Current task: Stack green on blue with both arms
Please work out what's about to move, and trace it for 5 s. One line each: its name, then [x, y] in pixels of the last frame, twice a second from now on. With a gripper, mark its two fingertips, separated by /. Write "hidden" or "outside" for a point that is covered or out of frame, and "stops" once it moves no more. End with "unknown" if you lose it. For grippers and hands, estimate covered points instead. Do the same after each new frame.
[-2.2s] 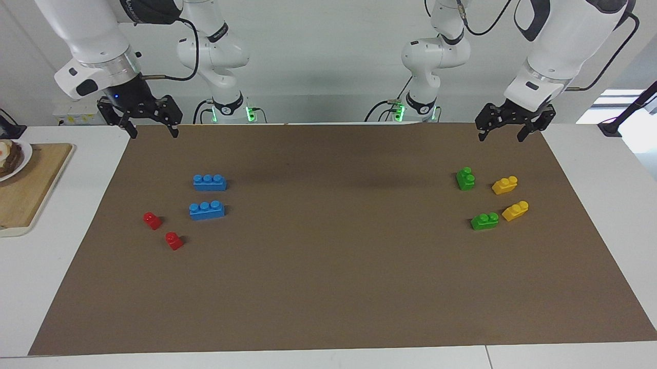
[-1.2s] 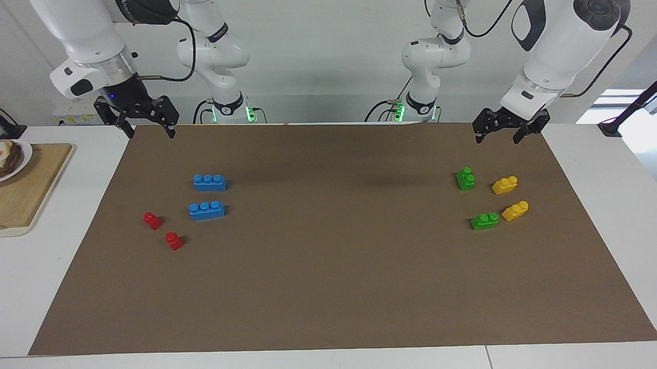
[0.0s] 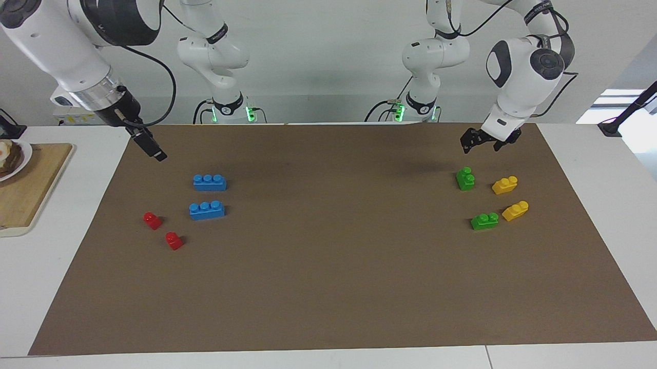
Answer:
green two-stud brick: [466, 178] [466, 178] [466, 178] [466, 178] [466, 178] [466, 178] [469, 177] [469, 175] [463, 173] [458, 173] [453, 173]
robot's left gripper: [467, 151]/[495, 149] [460, 157]/[486, 154] [463, 167]/[488, 162] [458, 180]/[482, 176] [457, 183]/[479, 179] [462, 183]/[471, 182] [466, 181]/[475, 179] [466, 179]/[474, 176] [461, 179]/[468, 175] [455, 180]/[461, 174] [451, 180]/[456, 174]
robot's right gripper: [149, 137]/[163, 158] [167, 154]/[171, 180] [173, 170]/[171, 197] [182, 181]/[180, 207] [187, 193]/[186, 218] [192, 194]/[194, 218] [195, 199]/[196, 222] [196, 204]/[197, 225] [198, 207]/[198, 224] [199, 210]/[199, 222] [202, 214]/[201, 223]

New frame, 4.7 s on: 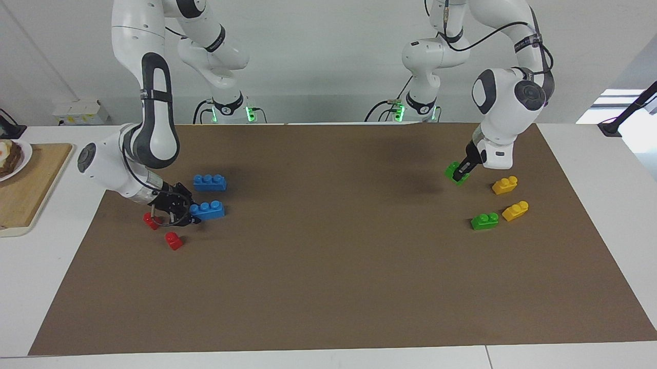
blue three-stud brick: [206, 210] [210, 215] [268, 207] [321, 199] [336, 196] [341, 197] stops
green two-stud brick: [457, 172] [451, 173] [439, 172] [428, 170] [416, 170] [387, 176] [371, 179] [352, 182] stops
robot's left gripper: [452, 180]/[457, 174] [451, 180]/[456, 174] [438, 180]/[442, 173] [428, 176]/[429, 168] [415, 177]/[413, 168] [392, 181]/[390, 173] [372, 187]/[371, 179] [354, 190]/[354, 181] stops
robot's right gripper: [200, 212]/[200, 220] [208, 216]/[207, 225] [272, 204]/[271, 214] [322, 194]/[321, 203] [331, 195]/[330, 204] stops

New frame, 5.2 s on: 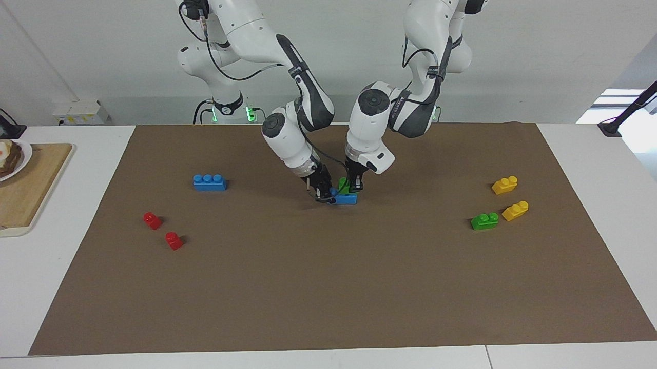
robot's left gripper: [352, 192]/[351, 184] [351, 192]/[349, 184] [351, 194]/[349, 185] [350, 195]/[349, 186] [357, 199]/[354, 177] [387, 188]/[389, 165] [435, 176]/[445, 155] [469, 158]/[487, 140] [489, 138]/[516, 127] [482, 138]/[509, 128] [478, 147]/[508, 140]
robot's right gripper: [333, 194]/[333, 202] [333, 194]/[333, 202] [333, 194]/[333, 202] [333, 194]/[333, 202] [333, 194]/[333, 202] [330, 189]/[330, 208] [320, 187]/[318, 211] [295, 183]/[292, 208] [260, 176]/[261, 202] [226, 170]/[238, 190] [186, 158]/[211, 169]

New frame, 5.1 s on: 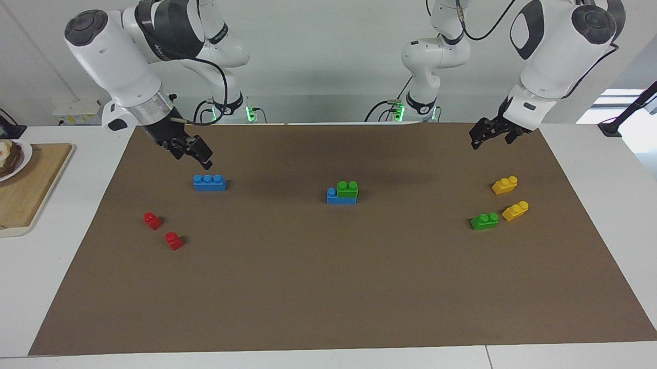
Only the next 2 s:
robot's right gripper: [181, 157]/[208, 166] [163, 149]/[198, 149] [154, 145]/[191, 145] stops

